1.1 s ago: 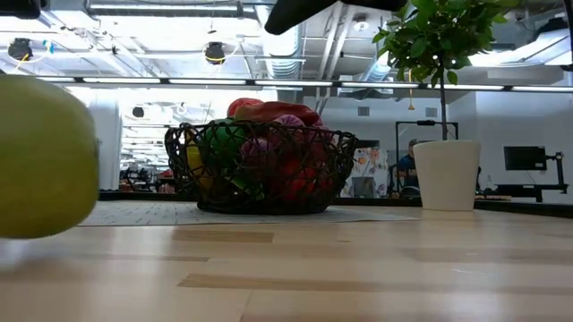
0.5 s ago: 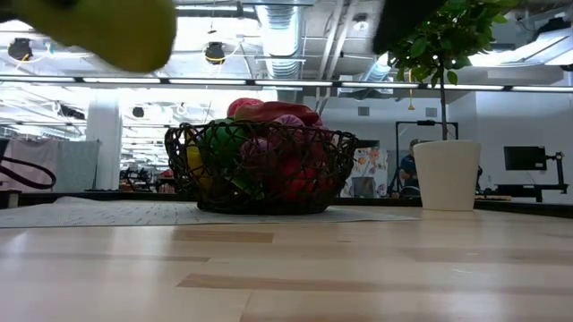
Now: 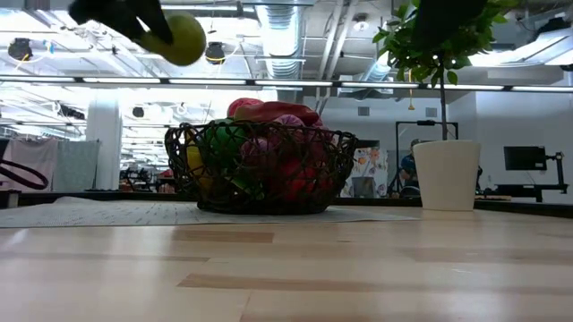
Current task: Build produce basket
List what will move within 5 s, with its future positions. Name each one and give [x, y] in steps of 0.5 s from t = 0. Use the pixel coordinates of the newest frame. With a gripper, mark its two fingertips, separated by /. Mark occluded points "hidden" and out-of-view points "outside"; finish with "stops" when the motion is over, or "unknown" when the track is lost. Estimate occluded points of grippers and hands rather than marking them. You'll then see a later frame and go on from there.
green pear: [175, 38] hidden hidden hidden hidden hidden hidden hidden [202, 32] [198, 78] [193, 113]
robot's left gripper: [158, 51]/[171, 44] [186, 99]/[199, 95] [177, 82]/[187, 70] outside outside outside outside outside outside outside [128, 37]/outside
robot's right gripper: outside/[422, 52] outside/[426, 53] outside/[326, 21] outside outside outside outside outside outside [189, 89]/[195, 93] [186, 90]/[210, 108]

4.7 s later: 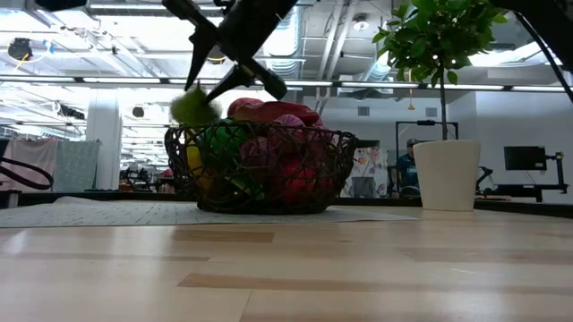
green pear: [195, 108] [192, 116] stops
robot's left gripper: outside [117, 62]/[135, 26] outside outside outside [114, 49]/outside [113, 49]/outside stops
robot's right gripper: [188, 91]/[204, 103] [182, 75]/[205, 95] outside outside outside/[433, 23] [449, 53]/[443, 79] [453, 107]/[449, 125] stops

